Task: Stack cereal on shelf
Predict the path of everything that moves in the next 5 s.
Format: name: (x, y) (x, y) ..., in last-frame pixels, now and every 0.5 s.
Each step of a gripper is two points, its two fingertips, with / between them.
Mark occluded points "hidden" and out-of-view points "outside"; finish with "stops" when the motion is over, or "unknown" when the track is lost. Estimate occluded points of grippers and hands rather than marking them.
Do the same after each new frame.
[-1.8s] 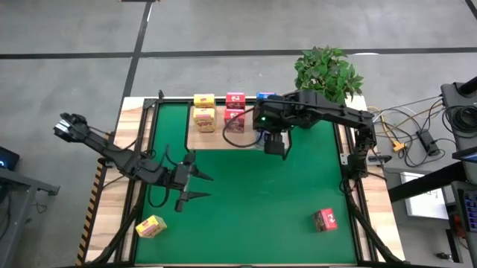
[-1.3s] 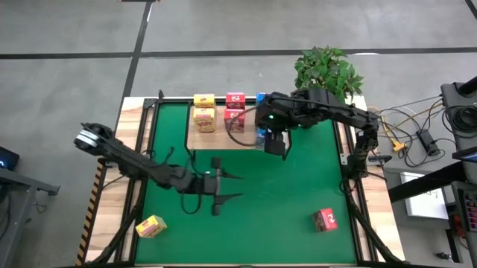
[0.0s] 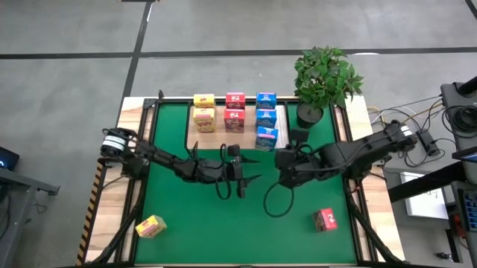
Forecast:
robot's left gripper: (260, 163)/(262, 174) (260, 159)/(262, 170) (259, 152)/(261, 163) (257, 145)/(260, 156) (258, 148)/(260, 157) (259, 157)/(260, 162) (253, 171)/(253, 176) (234, 182)/(235, 187) (221, 193)/(221, 198) (192, 213)/(194, 217) (159, 226)/(165, 236)
robot's right gripper: (277, 150)/(277, 150) (272, 146)/(272, 146) (272, 146)/(272, 146) (271, 146)/(271, 145) (270, 146)/(270, 146) (277, 145)/(277, 145) (275, 138)/(275, 138) (275, 146)/(275, 146) (266, 168)/(266, 167) stops

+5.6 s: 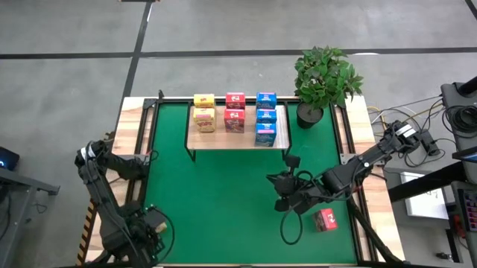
yellow cereal box: (151, 226) (151, 226) (152, 227) (166, 225) (197, 212) (213, 161) hidden hidden (206, 132) stops
robot's left gripper: (145, 219)/(154, 233) (146, 217)/(155, 230) (147, 221)/(155, 231) (154, 224)/(159, 232) (191, 212)/(193, 222) (208, 155)/(208, 164) (207, 132)/(206, 140) (205, 130)/(204, 138) (205, 124)/(204, 134) (206, 122)/(205, 133) (214, 126)/(214, 138)

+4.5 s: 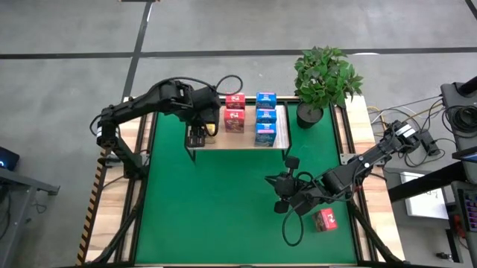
robot's left gripper: (206, 122)/(205, 133) (214, 126)/(214, 138) (218, 169)/(215, 181) (208, 174)/(206, 186) (197, 158)/(198, 169) (202, 160)/(202, 170) (208, 168)/(208, 179) (212, 170)/(212, 180) (217, 172)/(217, 183) (220, 174)/(220, 185) (222, 172)/(223, 183)
robot's right gripper: (265, 178)/(265, 178) (264, 178)/(264, 178) (261, 179)/(261, 179) (251, 170)/(251, 170) (239, 139)/(239, 139) (231, 142)/(231, 142) (246, 172)/(246, 172) (249, 178)/(249, 178) (253, 188)/(253, 188) (256, 193)/(256, 193) (263, 187)/(263, 187)

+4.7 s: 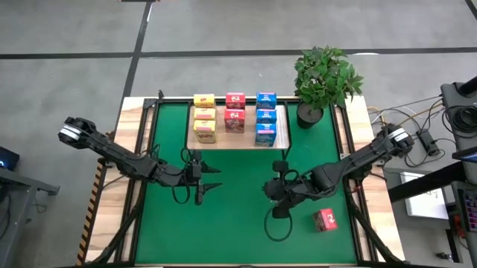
red cereal box: (325, 220) (325, 220) (325, 220) hidden (325, 220) (317, 220) (274, 207) (245, 169) (236, 147) (239, 140) hidden
robot's left gripper: (221, 172)/(222, 183) (222, 172)/(223, 182) (223, 172)/(224, 182) (224, 172)/(225, 182) (224, 172)/(225, 182) (218, 168)/(219, 179) (210, 163)/(210, 175) (204, 159)/(204, 171) stops
robot's right gripper: (261, 189)/(261, 189) (274, 200)/(274, 200) (314, 213)/(316, 212) (323, 219)/(332, 209) (325, 224)/(336, 214) (323, 221)/(328, 217) (281, 210)/(284, 205) (250, 168)/(251, 163) (246, 146)/(248, 140) (247, 142)/(248, 137) (245, 140)/(245, 135)

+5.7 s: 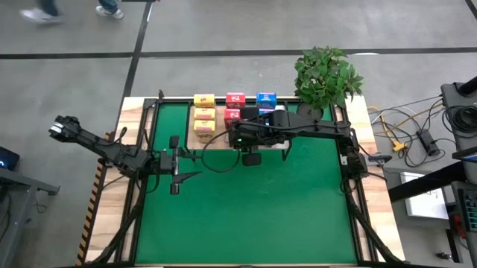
robot's left gripper: (203, 158)/(203, 171) (203, 158)/(203, 170) (203, 158)/(203, 170) (202, 156)/(203, 168) (205, 158)/(206, 170) (207, 160)/(207, 172) (219, 167)/(220, 177) (227, 165)/(228, 171) (232, 156)/(234, 160) (231, 148)/(232, 152) (231, 148)/(232, 152)
robot's right gripper: (240, 140)/(240, 132) (237, 140)/(236, 129) (235, 141)/(235, 128) (235, 142)/(235, 129) (243, 160)/(243, 158) (238, 164)/(238, 164) (240, 169)/(240, 169) (254, 162)/(254, 162) (263, 153)/(263, 153) (265, 147)/(265, 147) (268, 145)/(268, 145)

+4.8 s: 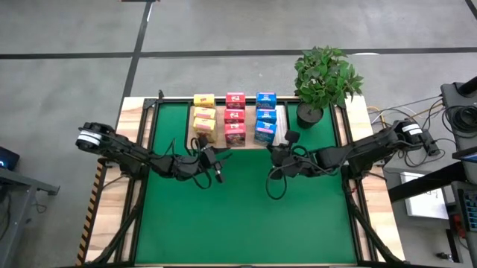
robot's left gripper: (231, 148)/(232, 152) (231, 148)/(232, 152) (231, 152)/(233, 156) (229, 159)/(230, 164) (219, 163)/(220, 168) (213, 158)/(214, 163) (209, 154)/(210, 159) stops
robot's right gripper: (267, 146)/(267, 146) (269, 144)/(269, 144) (260, 148)/(260, 147) (257, 129)/(257, 129) (265, 124)/(265, 124) (266, 121)/(266, 121) (272, 124)/(272, 124) (272, 126)/(272, 126) (272, 126)/(272, 126) (253, 129)/(253, 129) (252, 127)/(252, 127)

